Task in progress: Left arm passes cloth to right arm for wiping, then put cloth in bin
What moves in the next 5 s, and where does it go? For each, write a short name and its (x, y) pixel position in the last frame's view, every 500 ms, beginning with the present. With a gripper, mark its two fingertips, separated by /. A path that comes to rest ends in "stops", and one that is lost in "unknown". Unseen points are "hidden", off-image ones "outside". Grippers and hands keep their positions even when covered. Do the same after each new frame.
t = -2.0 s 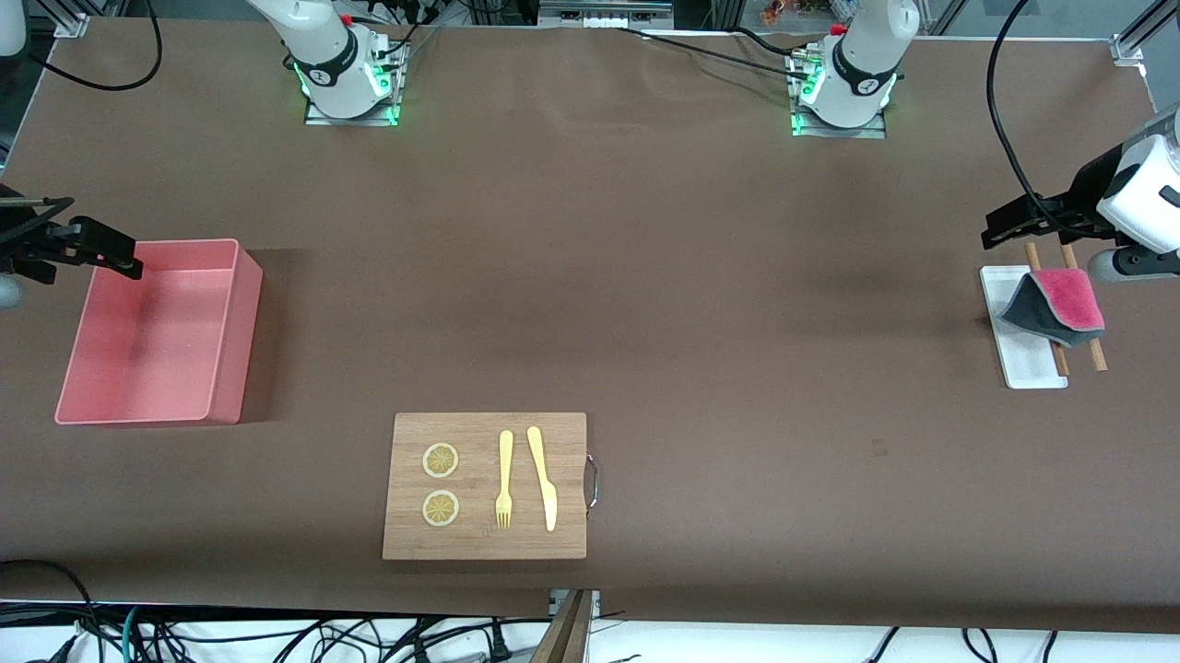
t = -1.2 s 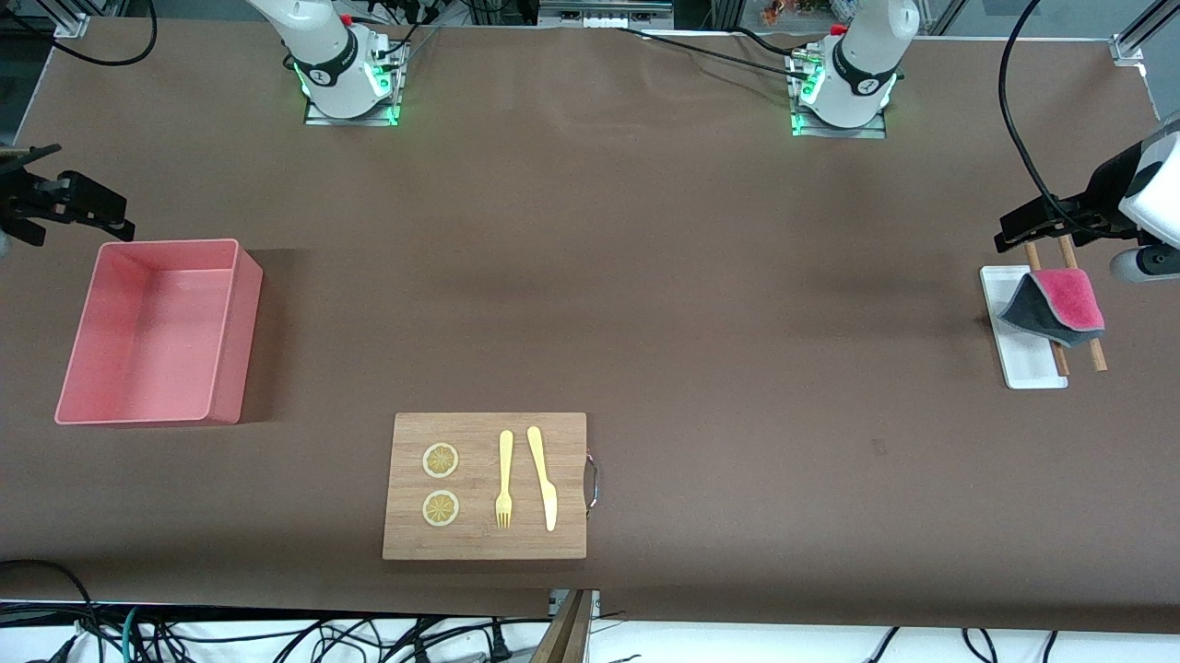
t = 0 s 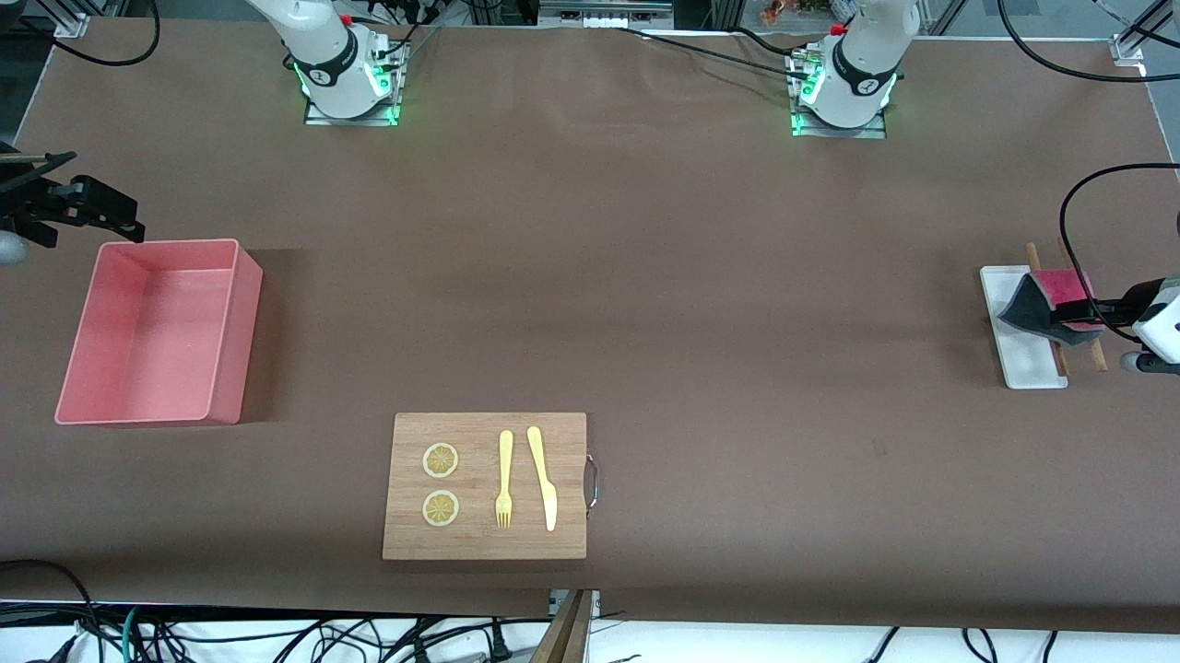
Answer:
pink and grey cloth: (1056, 304) (1056, 304) (1056, 304) (1056, 304) (1056, 304) (1059, 304) (1066, 305) (1095, 308) (1038, 309) (897, 303) (745, 292)
robot's left gripper: (1057, 319)/(1113, 322) (1068, 315)/(1116, 317) (1071, 314)/(1104, 315) (1079, 313)/(1105, 314) (1087, 312)/(1102, 312) (1091, 312)/(1097, 313) (1097, 313)/(1098, 313) (1137, 315)/(1139, 315) (1095, 314)/(1097, 314) (877, 299)/(878, 300) (672, 298)/(674, 298)
robot's right gripper: (57, 240)/(138, 236) (58, 241)/(138, 236) (58, 241)/(139, 237) (58, 241)/(139, 237) (59, 241)/(139, 237) (58, 242)/(139, 238) (63, 244)/(142, 240) (77, 263)/(154, 259) (90, 285)/(164, 281) (146, 288)/(209, 290) (251, 302)/(308, 320)

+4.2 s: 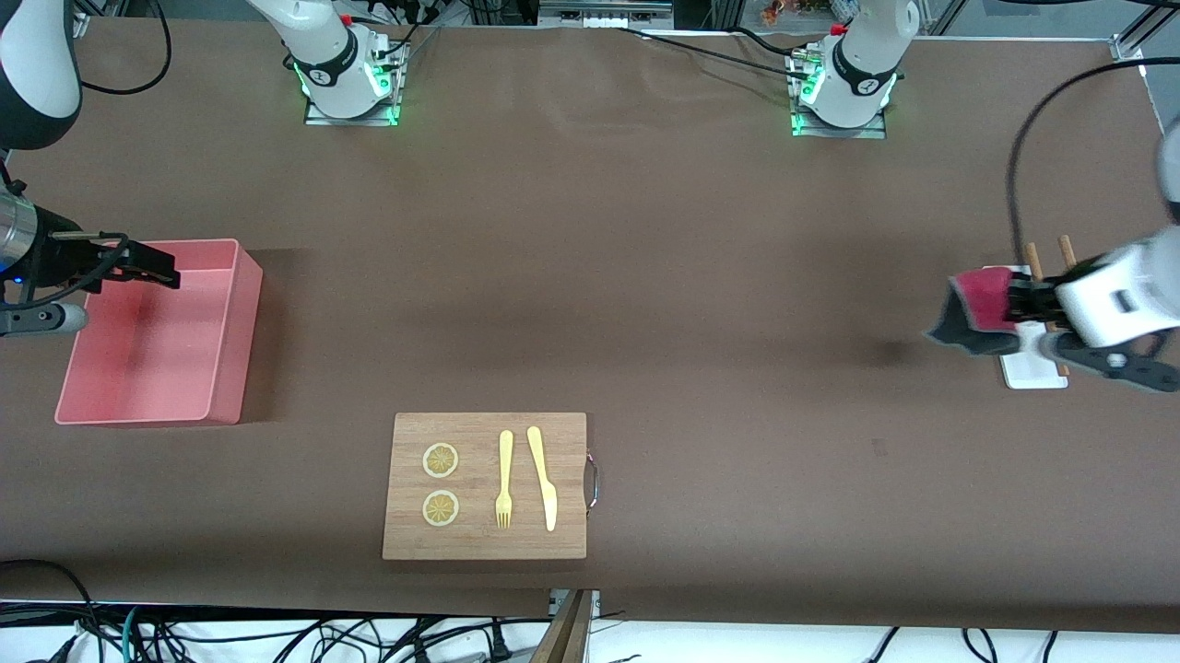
pink and grey cloth: (979, 309) (826, 298) (673, 287) (520, 275) (467, 269) stops
robot's left gripper: (1002, 313)/(1004, 314) (781, 296)/(783, 297) (617, 297)/(619, 297) (530, 277)/(532, 276) (476, 266)/(477, 266) stops
robot's right gripper: (105, 287)/(176, 282) (178, 290)/(237, 300) (306, 313)/(360, 335) (377, 324)/(423, 354) (406, 314)/(449, 347) (409, 295)/(453, 328) (422, 284)/(463, 320) (435, 279)/(473, 316) (469, 285)/(483, 304) (478, 292)/(478, 293) (476, 294)/(476, 294)

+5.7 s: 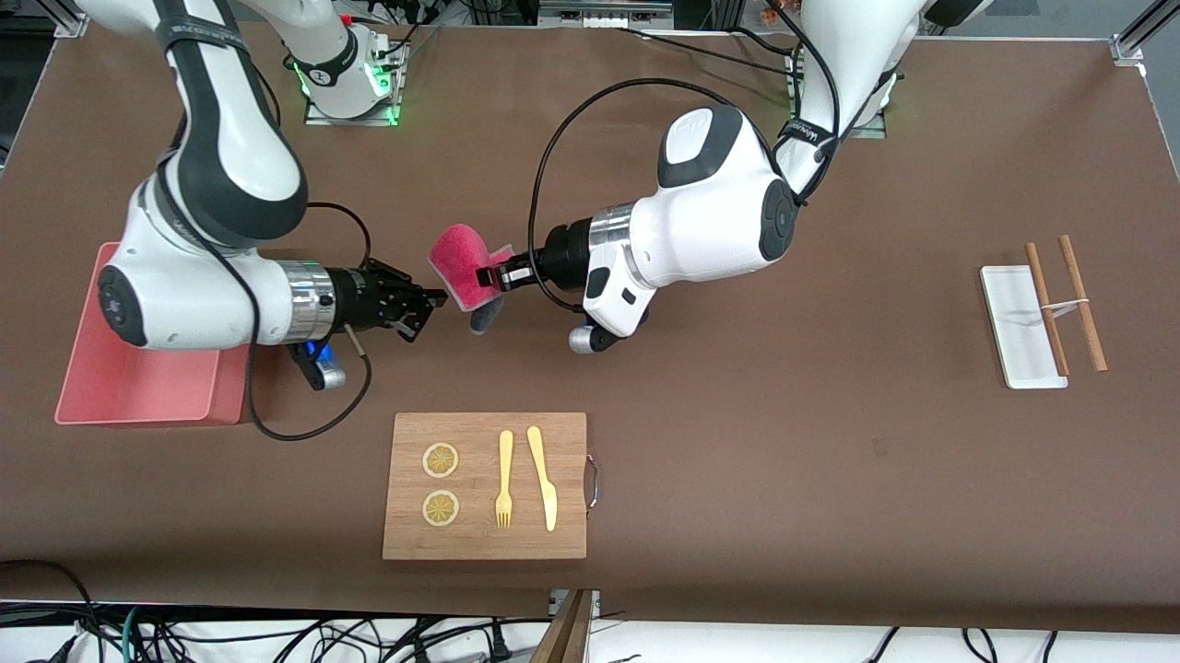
pink and grey cloth: (470, 274) (470, 274) (474, 280) (478, 283) (479, 284) (479, 284) (479, 285) (479, 289) (478, 303) (502, 310) (523, 309)
robot's left gripper: (481, 274)/(482, 274) (481, 274)/(482, 274) (484, 278)/(485, 278) (486, 281)/(487, 280) (487, 282)/(488, 281) (487, 282)/(488, 281) (490, 285)/(491, 285) (490, 285)/(491, 285) (499, 311)/(523, 298) (543, 319)/(547, 316) (728, 295)/(759, 281)
robot's right gripper: (444, 298)/(444, 298) (414, 272)/(429, 291) (396, 237)/(434, 281) (415, 235)/(453, 278) (434, 238)/(466, 285) (459, 262)/(464, 272) (462, 268)/(463, 269) (462, 269)/(463, 270) (462, 272)/(463, 273) (488, 271)/(489, 272) (503, 273)/(504, 273)

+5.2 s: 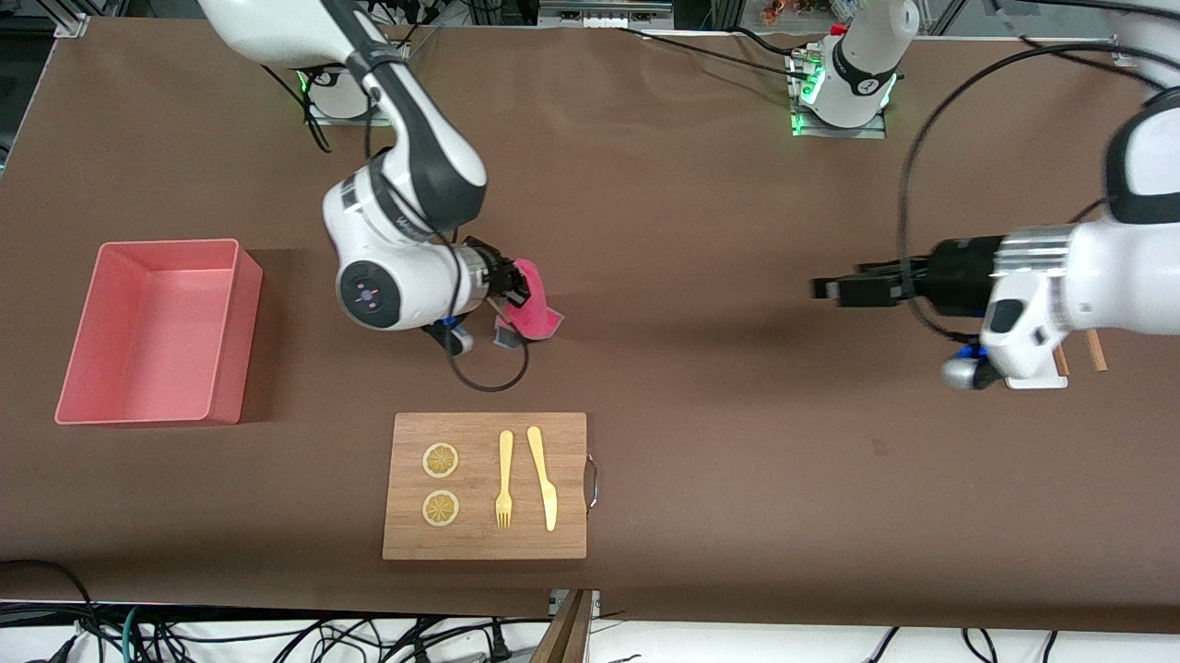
pink and grey cloth: (527, 308) (518, 313) (509, 318) (440, 328) (382, 338) (406, 340) (456, 336) (525, 329) (590, 321) (529, 318) (429, 326)
robot's left gripper: (814, 284)/(855, 271) (948, 242)/(1016, 233) (974, 233)/(1049, 224) (983, 240)/(1059, 231) (1018, 237)/(1096, 236) (1015, 240)/(1093, 240) (1009, 247)/(1087, 248) (1031, 263)/(1110, 263) (1030, 263)/(1110, 264) (1030, 263)/(1109, 264) (1021, 266)/(1100, 267)
robot's right gripper: (518, 267)/(518, 268) (531, 277)/(531, 277) (476, 308)/(477, 309) (377, 323)/(378, 323) (305, 325)/(306, 325) (376, 324)/(378, 324) (481, 321)/(482, 322) (566, 303)/(567, 304) (582, 297)/(583, 297) (477, 307)/(478, 307) (371, 320)/(372, 320)

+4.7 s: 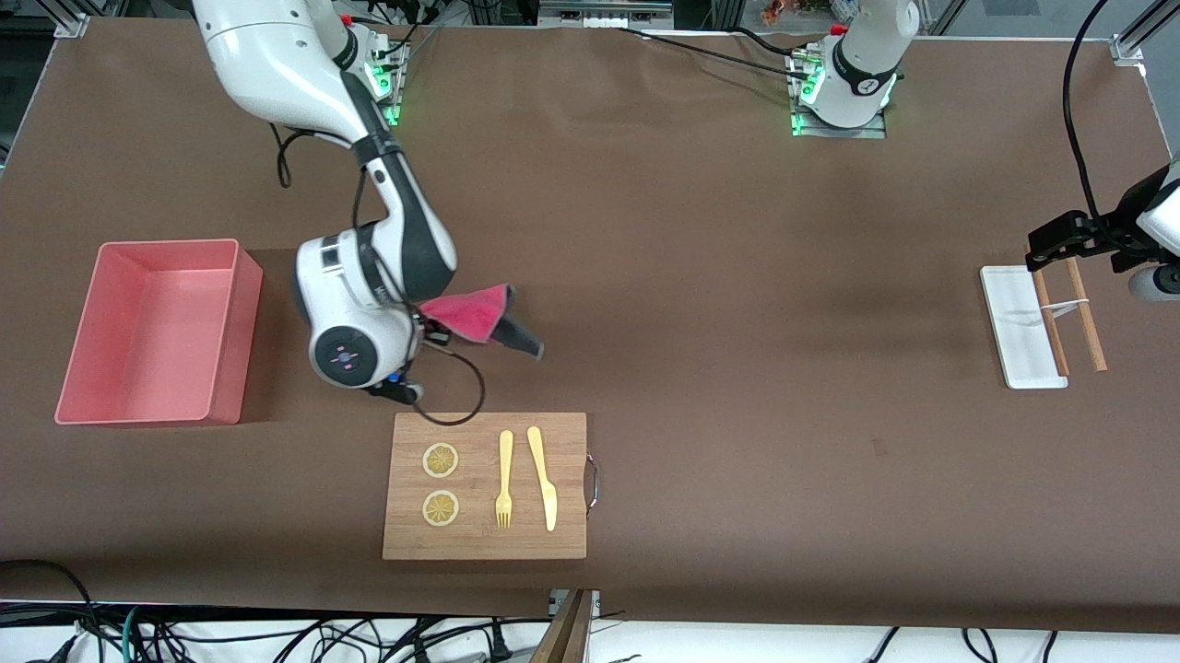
pink and grey cloth: (479, 319) (382, 333) (250, 274) (146, 247) (155, 279) (169, 301) (187, 308) (193, 325) stops
robot's right gripper: (423, 317)/(424, 318) (330, 311)/(331, 311) (198, 240)/(199, 241) (37, 213)/(38, 213) (59, 258)/(60, 258) (111, 290)/(112, 290) (127, 317)/(153, 314) (76, 324)/(137, 316) (54, 299)/(120, 294) (94, 252)/(165, 256) (56, 209)/(133, 213)

